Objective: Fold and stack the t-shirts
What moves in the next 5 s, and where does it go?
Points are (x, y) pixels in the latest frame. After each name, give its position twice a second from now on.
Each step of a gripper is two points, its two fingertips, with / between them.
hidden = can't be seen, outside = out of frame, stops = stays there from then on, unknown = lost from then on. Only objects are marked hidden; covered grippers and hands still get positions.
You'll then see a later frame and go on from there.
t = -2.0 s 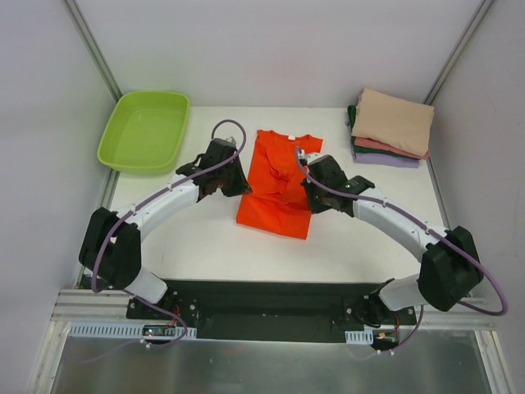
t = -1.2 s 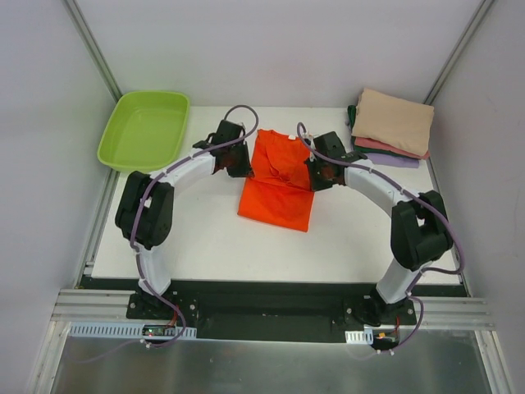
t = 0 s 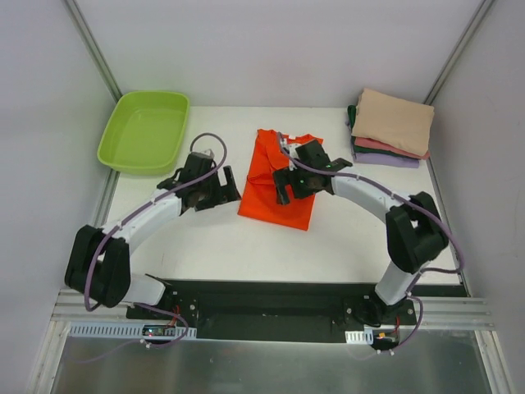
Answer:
orange t-shirt: (280, 179) (280, 178) (281, 176) (281, 175) (282, 174) (282, 174) (281, 179) (279, 185) (261, 218) (257, 231) (264, 226)
robot's left gripper: (215, 203)/(240, 196) (203, 221)/(228, 211) (214, 223)/(237, 213) (237, 213)/(249, 207) (245, 210)/(246, 210) (243, 211)/(243, 210) (239, 210)/(240, 210) (235, 210)/(236, 210) (206, 216)/(206, 215) (199, 208)/(200, 207) (227, 188)/(227, 187)
robot's right gripper: (278, 202)/(299, 193) (262, 180)/(283, 174) (281, 181)/(303, 176) (297, 224)/(318, 215) (295, 237)/(314, 221) (294, 230)/(303, 219) (297, 229)/(303, 221) (296, 228)/(296, 228) (252, 272)/(252, 272) (243, 266)/(243, 266) (268, 246)/(268, 246)

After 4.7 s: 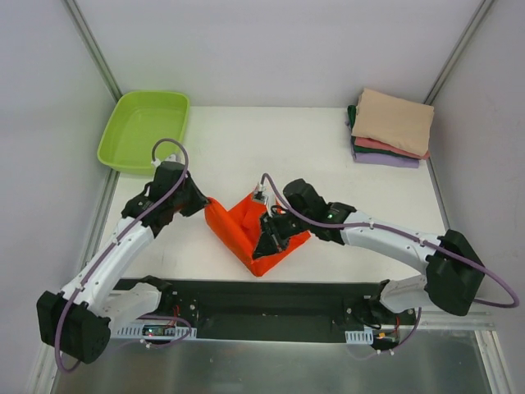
orange t-shirt: (258, 231) (268, 222) (277, 212) (288, 206) (290, 205) (290, 204) (292, 204) (285, 212) (272, 226) stops
robot's left gripper: (207, 201)/(208, 200) (238, 179)/(239, 179) (264, 167)/(265, 167) (286, 163)/(287, 163) (291, 167)/(298, 166) (279, 159)/(304, 157) (275, 185)/(299, 183) (261, 210)/(286, 204) (247, 223)/(273, 216) (242, 208)/(267, 201) (242, 206)/(267, 199)
robot's right gripper: (253, 257)/(253, 257) (277, 239)/(277, 239) (298, 224)/(298, 224) (318, 217)/(318, 217) (326, 216)/(332, 219) (313, 209)/(332, 211) (300, 213)/(319, 217) (302, 204)/(322, 207) (291, 212)/(306, 210) (278, 242)/(293, 243) (286, 241)/(302, 243)

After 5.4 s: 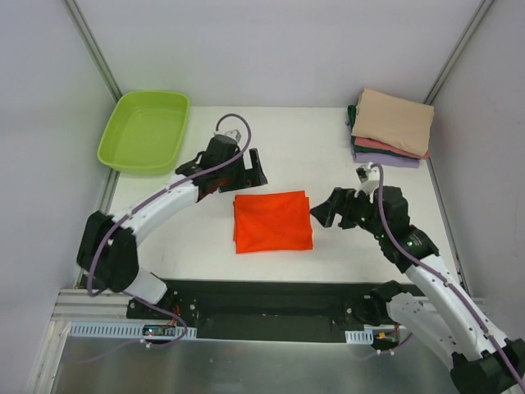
orange t-shirt: (272, 222) (272, 222) (273, 222) (275, 218) (282, 200) (317, 151) (345, 112) (362, 97) (379, 103) (383, 114) (384, 115)
robot's left gripper: (240, 186)/(266, 181) (202, 222)/(229, 215) (203, 224)/(230, 217) (202, 221)/(229, 213) (195, 220)/(222, 211) (184, 225)/(212, 214) (169, 219)/(197, 206) stops
robot's right gripper: (311, 211)/(332, 209) (300, 219)/(325, 220) (293, 227)/(311, 227) (298, 222)/(299, 222) (306, 180)/(306, 180) (342, 126)/(342, 126) (359, 100)/(359, 100) (379, 74)/(379, 74) (408, 96)/(408, 96) (407, 117)/(427, 124) (386, 119)/(415, 128)

